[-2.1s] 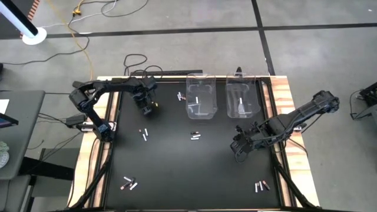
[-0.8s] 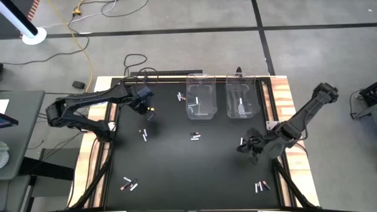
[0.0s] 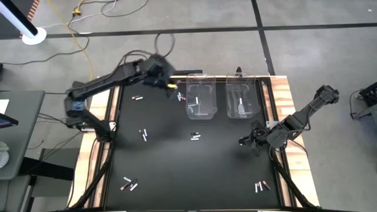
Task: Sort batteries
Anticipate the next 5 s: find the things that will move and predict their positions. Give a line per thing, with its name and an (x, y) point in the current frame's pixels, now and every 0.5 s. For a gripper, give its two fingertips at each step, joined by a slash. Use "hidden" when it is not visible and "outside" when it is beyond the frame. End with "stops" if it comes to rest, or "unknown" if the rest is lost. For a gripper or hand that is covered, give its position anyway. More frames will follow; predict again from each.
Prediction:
robot's left gripper: (179, 83)/(179, 83) (208, 81)/(208, 81) (203, 98)/(203, 98) (203, 94)/(203, 95) (204, 94)/(204, 95) (208, 92)/(208, 92) (209, 91)/(209, 92) (210, 91)/(210, 92) (208, 89)/(208, 89) (187, 89)/(187, 90) (169, 101)/(169, 102)
robot's right gripper: (239, 143)/(240, 142) (239, 143)/(240, 142) (237, 137)/(238, 136) (236, 132)/(236, 131) (236, 132)/(236, 132) (236, 135)/(237, 134) (235, 136)/(235, 135) (233, 138)/(234, 137) (233, 138)/(234, 137) (236, 137)/(236, 137) (236, 141)/(237, 140)

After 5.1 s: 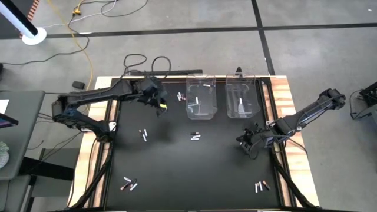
robot's left gripper: (167, 103)/(167, 104) (160, 94)/(162, 99) (167, 84)/(169, 89) (165, 81)/(167, 86) (167, 92)/(170, 99) (168, 99)/(171, 106) (168, 99)/(171, 106) (165, 95)/(170, 102) (163, 98)/(169, 105) (164, 95)/(171, 102) (171, 95)/(175, 104)
robot's right gripper: (236, 140)/(237, 140) (235, 135)/(235, 135) (232, 130)/(233, 130) stops

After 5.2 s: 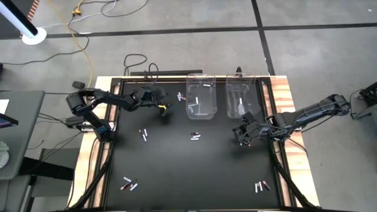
robot's left gripper: (171, 94)/(175, 104) (175, 97)/(179, 106) (178, 94)/(182, 103) (180, 94)/(184, 104) (180, 93)/(184, 103) (179, 93)/(184, 102) (180, 93)/(184, 103) (180, 95)/(183, 103) (180, 96)/(183, 102) (179, 96)/(182, 102) (177, 97)/(180, 102)

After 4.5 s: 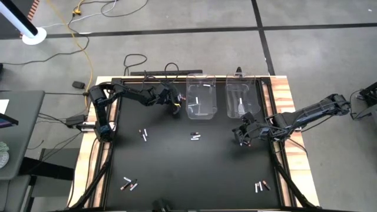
white battery: (178, 98) (176, 99) (174, 92) (187, 74) hidden hidden hidden hidden (191, 110) stops
robot's left gripper: (179, 96)/(182, 102) (177, 97)/(180, 102) (175, 89)/(178, 95) (188, 71)/(191, 78) (201, 91)/(202, 98) (199, 94)/(200, 101) (199, 94)/(200, 102) (199, 87)/(200, 95) (182, 76)/(185, 83) (164, 89)/(167, 96) (160, 98)/(163, 105)

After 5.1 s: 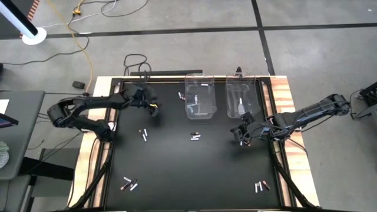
white battery: (127, 179) (127, 179) (127, 179) (127, 179) (127, 179) (128, 178) (130, 174) (132, 170) (135, 165) (139, 159) (142, 153)
robot's left gripper: (160, 99)/(163, 105) (160, 97)/(165, 105) (160, 95)/(166, 103) (162, 91)/(168, 100) (167, 100)/(171, 109) (173, 102)/(177, 110) (174, 101)/(179, 108) (174, 101)/(179, 108) (173, 97)/(179, 104) (170, 97)/(176, 103) (173, 96)/(175, 105)

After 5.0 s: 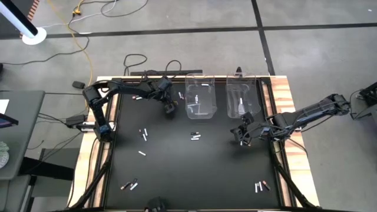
white battery: (142, 153) (145, 148) (148, 144) stops
robot's left gripper: (173, 96)/(175, 105) (174, 96)/(176, 105) (177, 94)/(180, 103) (175, 90)/(178, 99) (173, 92)/(175, 100) (174, 92)/(177, 100) (174, 92)/(177, 101) (174, 91)/(178, 99) (178, 92)/(180, 102) (182, 93)/(184, 103) (181, 93)/(183, 103)

